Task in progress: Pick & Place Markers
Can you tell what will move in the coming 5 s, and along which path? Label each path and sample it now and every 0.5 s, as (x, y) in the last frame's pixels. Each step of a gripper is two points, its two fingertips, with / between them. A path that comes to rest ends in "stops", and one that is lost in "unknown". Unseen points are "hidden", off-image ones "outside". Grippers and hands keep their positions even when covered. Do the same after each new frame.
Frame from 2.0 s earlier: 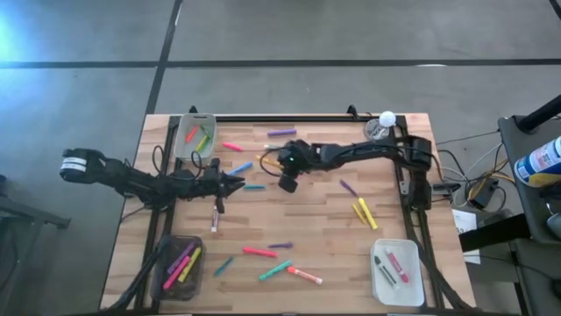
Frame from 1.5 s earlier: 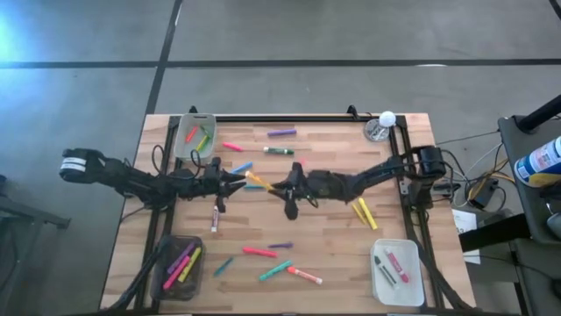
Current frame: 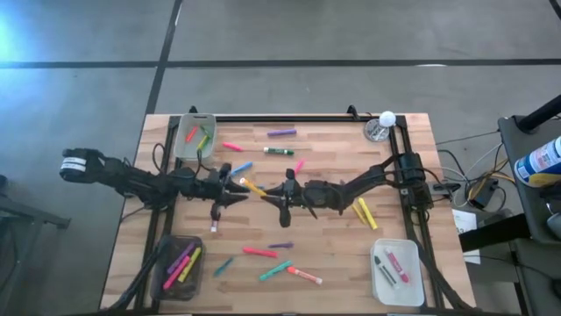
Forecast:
robot's left gripper: (249, 191)/(248, 196) (250, 185)/(250, 190) (250, 184)/(250, 189) (251, 185)/(250, 190) (252, 188)/(251, 194) (253, 186)/(252, 197) (254, 182)/(252, 195) (255, 184)/(254, 188) (248, 204)/(247, 208) (208, 268)/(207, 272) (193, 263)/(194, 271)
robot's right gripper: (262, 196)/(262, 193) (261, 199)/(261, 196) (261, 200)/(261, 197) (261, 203)/(261, 199) (261, 204)/(261, 200) (261, 203)/(261, 200) (261, 202)/(261, 199) (260, 206)/(261, 198) stops

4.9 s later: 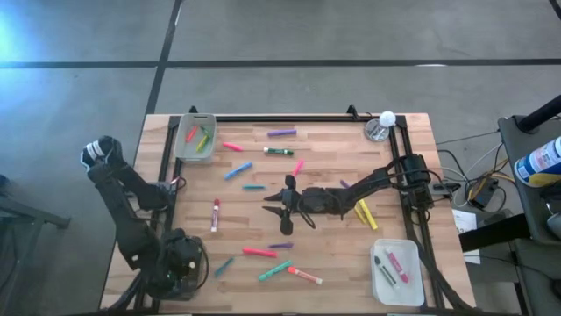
robot's left gripper: (192, 267)/(193, 272) (194, 256)/(194, 267) (248, 243)/(248, 244) (251, 208)/(251, 208) (249, 207)/(249, 207) (250, 208)/(250, 208) (258, 201)/(257, 209) (262, 202)/(261, 209) stops
robot's right gripper: (263, 206)/(264, 200) (265, 206)/(266, 200) (286, 196)/(288, 190) (327, 192)/(334, 184) (348, 191)/(356, 184) (347, 194)/(353, 188) (336, 191)/(336, 191) (314, 195)/(314, 195) (324, 190)/(328, 184) (323, 193)/(325, 190) (294, 195)/(294, 193)

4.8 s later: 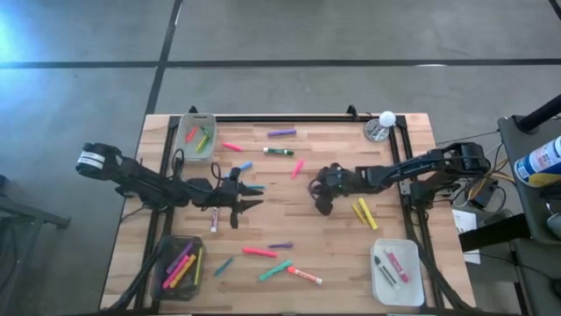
thin purple marker: hidden hidden (258, 200) hidden hidden hidden hidden hidden hidden (198, 139) (198, 139)
robot's left gripper: (263, 194)/(263, 200) (262, 202)/(261, 209) (263, 199)/(262, 206) (263, 200)/(262, 201) (227, 160)/(228, 161) (198, 135)/(200, 136) (192, 136)/(195, 138) (193, 136)/(196, 137) (232, 152)/(232, 152) (237, 166)/(237, 166) (237, 167)/(237, 167)
robot's right gripper: (312, 192)/(313, 191) (279, 200)/(279, 198) (257, 201)/(257, 199) (255, 201)/(255, 197) (270, 196)/(271, 188) (279, 193)/(280, 187) (279, 193)/(279, 189) (279, 194)/(279, 190) (296, 205)/(297, 200) (309, 249)/(313, 238) (299, 279)/(303, 268)

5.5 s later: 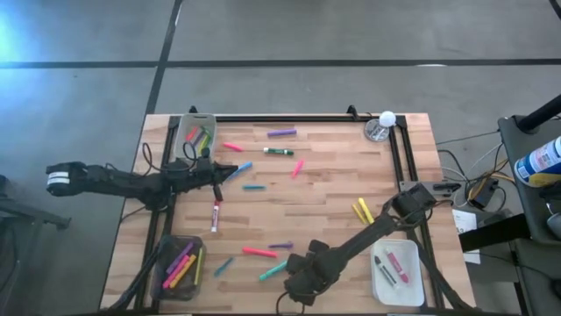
robot's right gripper: (305, 277)/(308, 268) (312, 276)/(313, 272) (354, 260)/(357, 256) (390, 266)/(394, 263) (393, 276)/(399, 272) (366, 253)/(372, 244) (360, 229)/(367, 220) (355, 218)/(363, 211) (356, 221)/(364, 214) (356, 220)/(360, 216) (345, 218)/(347, 216)

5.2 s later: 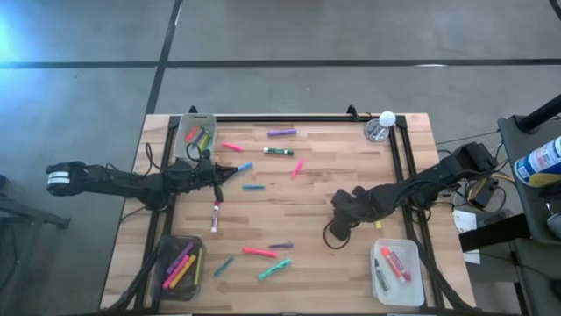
thin yellow marker: hidden hidden hidden (287, 212) (287, 212) (287, 212) (276, 209) (265, 206) (257, 203) hidden hidden
robot's left gripper: (238, 169)/(238, 169) (238, 169)/(238, 169) (238, 170)/(238, 170) (238, 167)/(238, 168) (239, 168)/(239, 168) (238, 167)/(239, 168) (240, 170)/(241, 176) (245, 194)/(244, 200) (256, 196)/(255, 202) (261, 198)/(261, 200) (255, 174)/(256, 175)
robot's right gripper: (337, 216)/(338, 214) (319, 213)/(321, 211) (295, 215)/(295, 212) (287, 216)/(287, 213) (286, 216)/(287, 213) (286, 216)/(287, 213) (286, 216)/(287, 213) (271, 210)/(271, 207) (255, 205)/(255, 202) (253, 206)/(253, 203) (255, 209)/(257, 201)

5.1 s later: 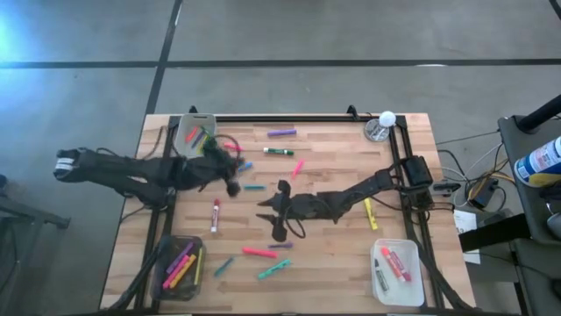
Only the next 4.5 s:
robot's left gripper: (246, 160)/(246, 161) (208, 128)/(209, 129) (206, 128)/(207, 129) (206, 128)/(207, 129) (200, 124)/(203, 126) (207, 135)/(207, 135) (231, 188)/(231, 188) (238, 220)/(238, 221) (246, 240)/(246, 247) (247, 247)/(247, 254)
robot's right gripper: (256, 212)/(258, 203) (257, 210)/(258, 203) (257, 209)/(258, 204) (257, 208)/(258, 204) (258, 203)/(258, 203) (260, 203)/(260, 203) (272, 220)/(272, 220) (287, 231)/(287, 231) stops

